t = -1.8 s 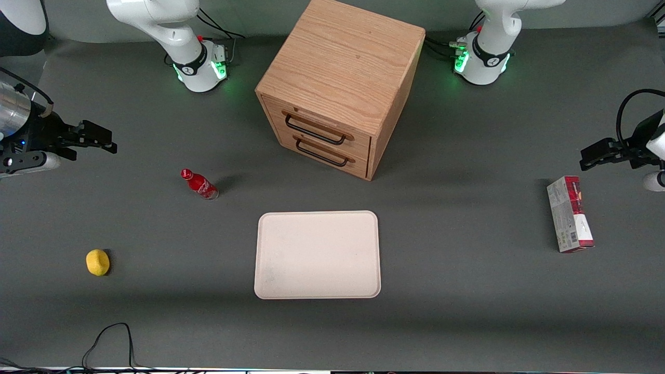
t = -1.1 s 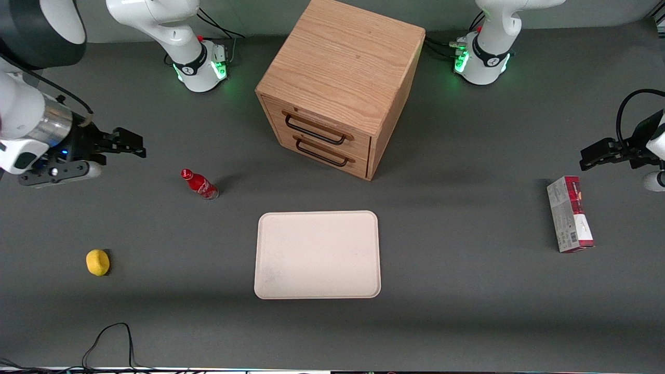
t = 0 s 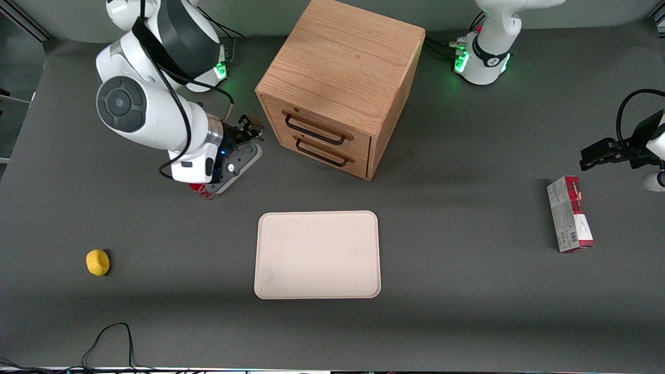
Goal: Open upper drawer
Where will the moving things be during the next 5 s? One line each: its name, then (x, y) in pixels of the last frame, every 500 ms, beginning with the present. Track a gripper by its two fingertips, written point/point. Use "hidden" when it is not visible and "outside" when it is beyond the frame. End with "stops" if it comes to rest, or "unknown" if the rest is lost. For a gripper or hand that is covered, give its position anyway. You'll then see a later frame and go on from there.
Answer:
upper wooden drawer with black handle: (338, 82) (338, 82) (338, 82) (338, 82) (338, 82) (338, 82) (338, 82) (336, 85) (333, 91) (331, 97) (326, 106)
gripper: (233, 164)/(260, 139) (271, 174)/(291, 145) (291, 168)/(308, 138) (301, 162)/(316, 131) (301, 162)/(314, 131) (302, 163)/(313, 133) (300, 162)/(311, 132) (301, 163)/(312, 134) (300, 173)/(312, 144) (297, 179)/(309, 149) (290, 190)/(303, 159)

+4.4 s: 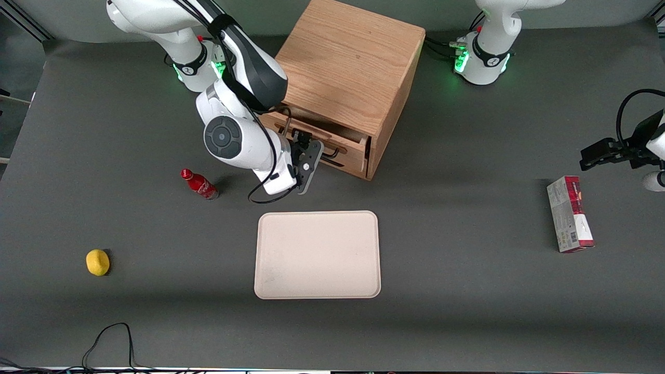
upper wooden drawer with black handle: (331, 96) (327, 105) (322, 115) (317, 124) (313, 132) (309, 139) (306, 146) (302, 153) (298, 161) (295, 167) (295, 167)
gripper: (298, 177)/(310, 147) (292, 187)/(304, 157) (286, 201)/(299, 171) (283, 212)/(297, 183) (282, 221)/(296, 191) (274, 230)/(289, 200) (269, 234)/(284, 204) (262, 241)/(278, 211) (258, 251)/(274, 221) (253, 256)/(270, 226) (252, 256)/(269, 225)

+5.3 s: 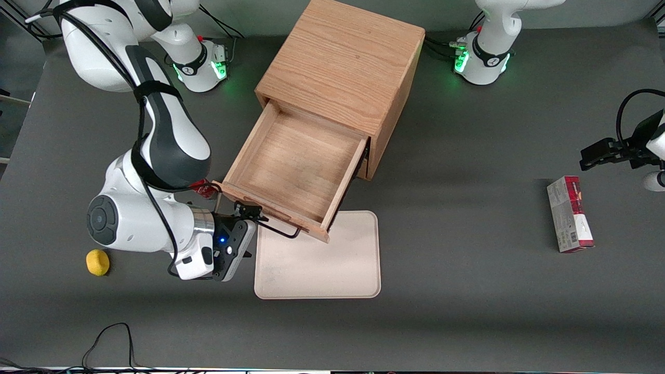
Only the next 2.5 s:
gripper: (250, 253)/(266, 221) (200, 238)/(219, 204) (124, 196)/(154, 171) (116, 162)/(151, 152) (97, 150)/(132, 143) (99, 142)/(135, 134)

